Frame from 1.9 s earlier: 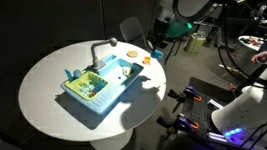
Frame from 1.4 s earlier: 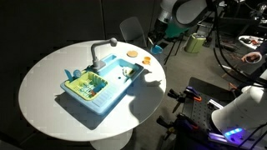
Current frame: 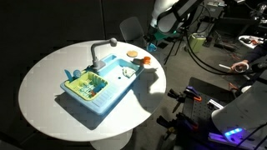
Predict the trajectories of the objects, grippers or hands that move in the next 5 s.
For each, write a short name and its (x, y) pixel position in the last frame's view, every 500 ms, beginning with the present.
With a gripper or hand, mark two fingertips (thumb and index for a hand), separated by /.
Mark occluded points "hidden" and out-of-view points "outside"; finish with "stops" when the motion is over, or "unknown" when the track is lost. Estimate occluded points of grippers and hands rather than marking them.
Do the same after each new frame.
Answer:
blue cup: (152, 48) (150, 51) (149, 53) (149, 53) (148, 57) stops
white ring VR controller: (241, 67) (243, 69) (246, 69) (248, 70) (248, 70) (248, 66) (248, 61) (246, 61) (244, 62) (242, 63) (240, 65)
human hand: (238, 65)/(232, 69) (241, 67)/(234, 70) (243, 67)/(237, 71) (245, 68)/(239, 72) (245, 68)/(240, 73) (246, 65)/(241, 69) (247, 61)/(242, 64) (244, 61)/(239, 64) (242, 61)/(237, 65) (240, 61)/(235, 65) (239, 64)/(234, 67)
gripper: (149, 45)/(148, 45) (147, 49)/(147, 49) (146, 51)/(145, 51) (146, 51)/(146, 52) (146, 53)/(145, 53) (149, 50)/(143, 54) (153, 47)/(143, 51) (158, 49)/(147, 51) (157, 51)/(147, 53) (158, 51)/(148, 53) (158, 49)/(150, 53)

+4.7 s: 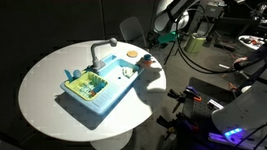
white ring VR controller: (241, 64) (240, 66) (239, 68) (239, 70) (240, 70) (239, 70) (239, 72) (239, 73) (239, 73) (239, 72) (237, 65)
human hand: (239, 63)/(234, 66) (239, 65)/(234, 68) (239, 67)/(234, 71) (239, 68)/(234, 72) (240, 68)/(234, 72) (239, 69)/(234, 72) (239, 70)/(233, 74) (239, 71)/(233, 74) (239, 71)/(233, 75) (239, 70)/(234, 74) (237, 64)/(232, 68)
gripper: (159, 50)/(149, 53) (157, 50)/(149, 54) (156, 51)/(148, 56) (155, 53)/(148, 58) (154, 54)/(147, 59) (153, 54)/(146, 59) (152, 55)/(146, 60) (152, 57)/(146, 62) (153, 58)/(146, 63) (150, 60)/(147, 63) (148, 58)/(144, 61)

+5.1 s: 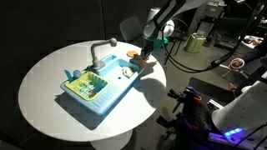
blue cup: (147, 54) (146, 43) (146, 33) (145, 29) (142, 33) (140, 37) (139, 42) (138, 46) (135, 48) stops
orange cup: (146, 57) (144, 47) (144, 38) (143, 33) (140, 37) (138, 41) (137, 46) (136, 49) (135, 52) stops
white ring VR controller: (237, 64) (230, 58) (223, 59) (219, 63) (218, 67) (217, 70) (218, 73) (218, 76) (219, 77) (225, 73) (234, 68)
human hand: (237, 63)/(232, 67) (230, 57)/(225, 60) (223, 57)/(219, 61) (219, 61)/(215, 65) (218, 65)/(214, 68) (217, 69)/(214, 72) (218, 72)/(214, 75) (218, 74)/(214, 77) (219, 75)/(214, 78) (225, 71)/(220, 74) (233, 66)/(228, 71)
gripper: (148, 57)/(144, 60) (146, 47)/(141, 49) (146, 36)/(141, 38) (145, 33)/(140, 35) (142, 36)/(137, 39) (141, 40)/(136, 42) (140, 45)/(135, 47) (139, 48)/(135, 50) (137, 50)/(132, 53) (138, 49)/(132, 53) (140, 47)/(133, 51)

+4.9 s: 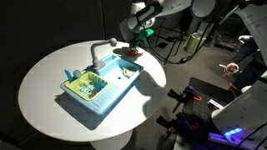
white ring VR controller: (232, 69) (248, 61) hidden hidden hidden hidden hidden hidden (263, 50) hidden hidden
human hand: (231, 67)/(226, 72) (247, 60)/(241, 64) (265, 65)/(262, 68) outside outside outside outside (264, 48)/(260, 51) (262, 47)/(257, 51) outside outside
gripper: (140, 47)/(133, 51) (142, 44)/(136, 48) (145, 46)/(137, 50) (152, 61)/(142, 65) (159, 65)/(148, 69) (166, 65)/(154, 69) (172, 59)/(160, 64) (171, 51)/(162, 57) (167, 42)/(161, 50) (163, 40)/(156, 46) (161, 41)/(154, 46)

